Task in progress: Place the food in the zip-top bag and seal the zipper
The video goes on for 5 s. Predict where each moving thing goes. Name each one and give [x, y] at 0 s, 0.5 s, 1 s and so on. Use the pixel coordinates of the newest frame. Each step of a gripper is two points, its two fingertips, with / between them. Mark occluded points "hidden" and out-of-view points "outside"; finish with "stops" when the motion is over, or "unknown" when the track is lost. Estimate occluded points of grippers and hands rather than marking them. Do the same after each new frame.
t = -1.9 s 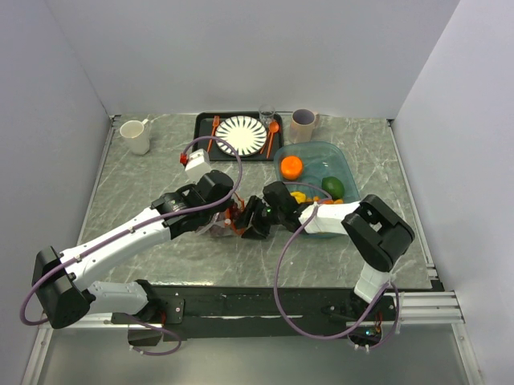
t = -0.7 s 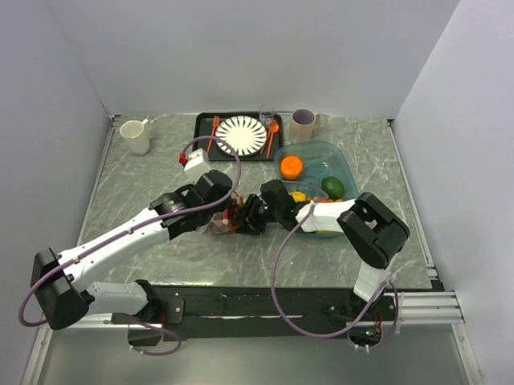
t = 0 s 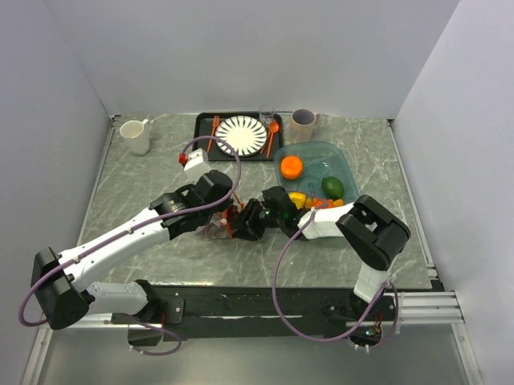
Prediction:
clear zip-top bag with orange zipper: [219, 218] [220, 217] [220, 217] [219, 217] [220, 217] [219, 217] [219, 217] [218, 216] [218, 216] [217, 215] [223, 185]
purple grape bunch: [222, 221] [225, 218] [222, 220] [221, 221] [222, 221] [220, 221] [219, 221] [218, 220] [218, 219] [220, 217] [227, 197]
robot's left gripper: [226, 193]/[226, 193] [225, 193]/[225, 193] [227, 192]/[227, 192] [226, 192]/[226, 192] [224, 192]/[224, 192] [224, 192]/[224, 192] [223, 191]/[223, 191] [222, 191]/[222, 191] [222, 190]/[222, 190] [220, 191]/[220, 191] [201, 187]/[201, 187]
robot's right gripper: [226, 227]/[232, 234] [233, 225]/[239, 233] [224, 224]/[231, 232] [225, 227]/[232, 235] [224, 219]/[239, 233] [220, 223]/[228, 233] [216, 222]/[225, 234] [214, 223]/[225, 239] [215, 225]/[222, 234] [222, 230]/[222, 230] [235, 174]/[235, 174]

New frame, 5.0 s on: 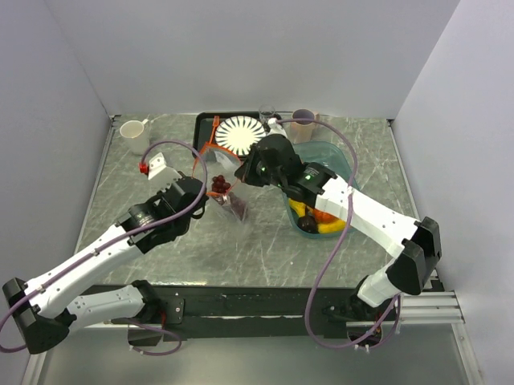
clear zip-top bag with orange zipper: [223, 183] [218, 186] [227, 200] [231, 206] stops
purple grape bunch: [227, 195] [211, 200] [206, 215] [207, 218] stops
long yellow squash: [335, 225] [335, 225] [335, 225] [335, 225] [335, 225] [335, 225] [332, 226] [331, 226] [326, 225] stops
robot's left gripper: [199, 188]/[199, 188] [191, 169]/[191, 169] [214, 182]/[214, 182] [233, 188]/[233, 188] [235, 192]/[235, 192] stops
robot's right gripper: [237, 173]/[237, 173] [239, 180]/[239, 180] [250, 211]/[261, 212] [298, 182]/[319, 190] [300, 203]/[307, 204] [296, 220]/[299, 220] [289, 215]/[292, 215] [313, 189]/[335, 201] [317, 204]/[334, 220] [313, 201]/[328, 215] [315, 201]/[332, 214]

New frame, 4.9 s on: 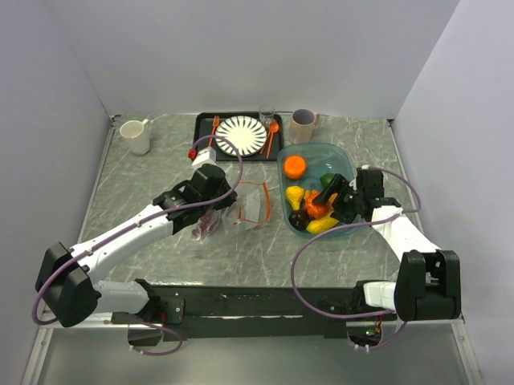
small orange pumpkin: [316, 206] [316, 206] [315, 208] [313, 204] [315, 195] [287, 199] [256, 206] [240, 213] [235, 217] stops
robot's right gripper: [314, 201]/[331, 214] [316, 199]/[332, 210] [311, 203]/[328, 213] [310, 206]/[322, 212] [313, 197]/[324, 203] [288, 204]/[298, 207] [255, 212]/[267, 213] [241, 206]/[262, 205] [291, 181]/[315, 189] [312, 190]/[334, 203] [316, 196]/[337, 210]

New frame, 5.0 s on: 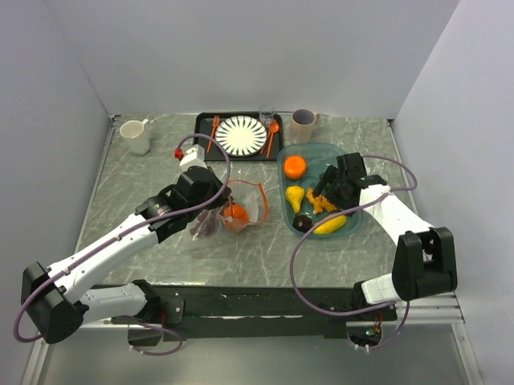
knobbly yellow-orange ginger root: [320, 202] [319, 201] [316, 197] [317, 196] [320, 190] [308, 183] [279, 190] [258, 201] [241, 202] [248, 207] [251, 209]
dark purple round fruit: [303, 224] [303, 224] [301, 223] [291, 214] stops
robot's right gripper: [316, 196]/[338, 210] [316, 199]/[338, 212] [312, 204]/[328, 213] [314, 208]/[319, 211] [317, 201]/[320, 202] [310, 198]/[313, 199] [283, 209]/[286, 208] [263, 221]/[266, 220] [246, 216]/[249, 215] [242, 215]/[255, 211] [265, 209]/[283, 210]

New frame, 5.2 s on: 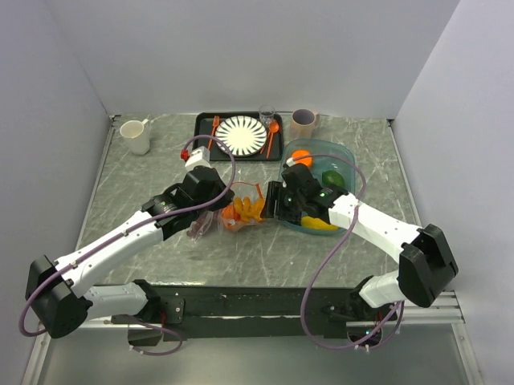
knobbly yellow-orange ginger root: [250, 209] [249, 208] [248, 207] [248, 205] [248, 204] [247, 203] [240, 204] [227, 209] [222, 214] stops
robot's right gripper: [262, 215]/[278, 217] [259, 216]/[274, 220] [259, 211]/[271, 215] [260, 212]/[270, 215] [257, 213]/[267, 216] [259, 210]/[259, 210] [253, 209]/[253, 209] [237, 211]/[237, 211] [232, 221]/[232, 221] [238, 214]/[250, 213] [243, 209]/[254, 208]

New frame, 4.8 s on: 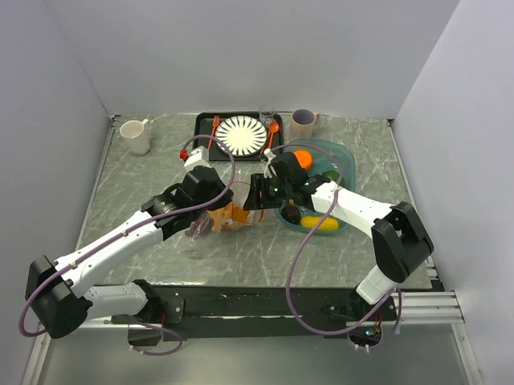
small orange pumpkin: [235, 217] [234, 217] [231, 217] [227, 217] [224, 217] [220, 215] [219, 214] [224, 215] stops
knobbly yellow-orange ginger root: [224, 216] [223, 216] [221, 217] [217, 219] [214, 220] [210, 221] [206, 226] stops
robot's right gripper: [244, 208]/[256, 207] [240, 216]/[250, 214] [239, 213]/[239, 213] [235, 217]/[235, 217] [229, 217]/[229, 217] [224, 218]/[224, 217] [220, 220]/[229, 219] [251, 195]/[264, 195] [294, 192]/[315, 199] [302, 210]/[323, 217] [314, 215]/[336, 223]

